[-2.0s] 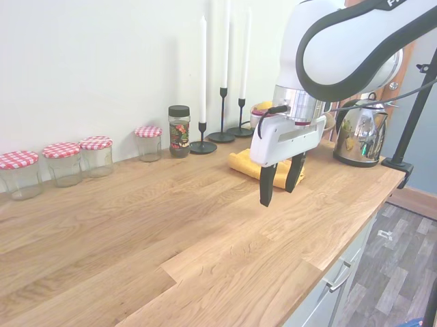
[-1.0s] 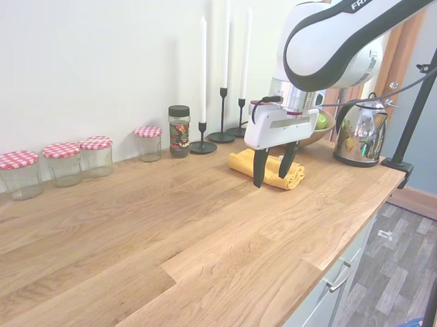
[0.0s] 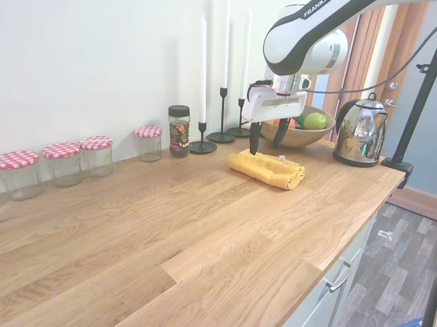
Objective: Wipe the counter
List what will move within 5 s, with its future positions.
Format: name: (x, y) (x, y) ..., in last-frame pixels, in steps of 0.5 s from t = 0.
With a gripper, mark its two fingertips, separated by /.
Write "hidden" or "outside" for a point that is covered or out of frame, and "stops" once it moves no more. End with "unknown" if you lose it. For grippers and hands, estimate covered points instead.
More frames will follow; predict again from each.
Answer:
robot gripper: (253, 154)/(275, 148) (253, 159)/(274, 153) (254, 162)/(273, 156) (256, 164)/(272, 158) (259, 164)/(269, 159) (263, 163)/(267, 160) (264, 162)/(267, 160) (264, 161)/(267, 159) (261, 162)/(264, 160) (258, 162)/(261, 160) (255, 163)/(258, 161)

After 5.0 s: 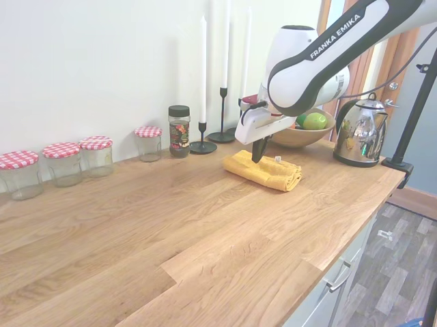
robot gripper: (255, 163)/(258, 161) (256, 161)/(265, 158) (257, 160)/(272, 156) (258, 159)/(279, 153) (268, 161)/(290, 156) (273, 169)/(295, 162) (271, 175)/(294, 169) (271, 176)/(293, 170) (273, 176)/(289, 170) (275, 175)/(285, 170) (275, 175)/(283, 170)

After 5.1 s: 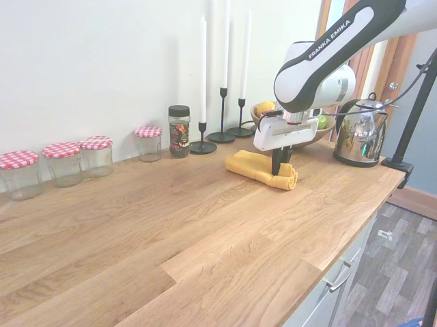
yellow folded cloth: (262, 170) (244, 174) (209, 190) (183, 207) (168, 218) (160, 226) (152, 234) (157, 232) (178, 216) (199, 199) (236, 182)
robot gripper: (275, 175)/(283, 170) (259, 181)/(267, 175) (226, 198)/(235, 189) (202, 214)/(211, 205) (189, 224)/(199, 214) (182, 232)/(191, 221) (176, 239)/(185, 228) (180, 237)/(189, 226) (198, 221)/(208, 211) (217, 206)/(227, 196) (251, 188)/(259, 181)

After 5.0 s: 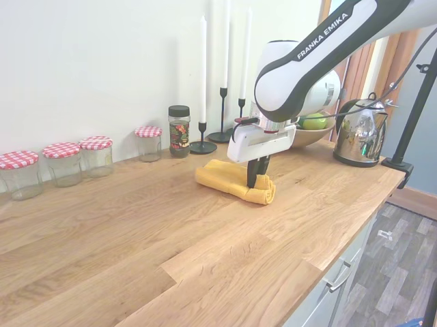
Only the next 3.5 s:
yellow folded cloth: (236, 182) (263, 173) (274, 171) (280, 170) (282, 170) (283, 171) (287, 174) (292, 175)
robot gripper: (251, 188)/(259, 181) (277, 178)/(285, 173) (288, 176)/(297, 171) (293, 175)/(302, 170) (295, 175)/(305, 170) (296, 176)/(310, 170) (299, 179)/(318, 174) (303, 176)/(324, 174)

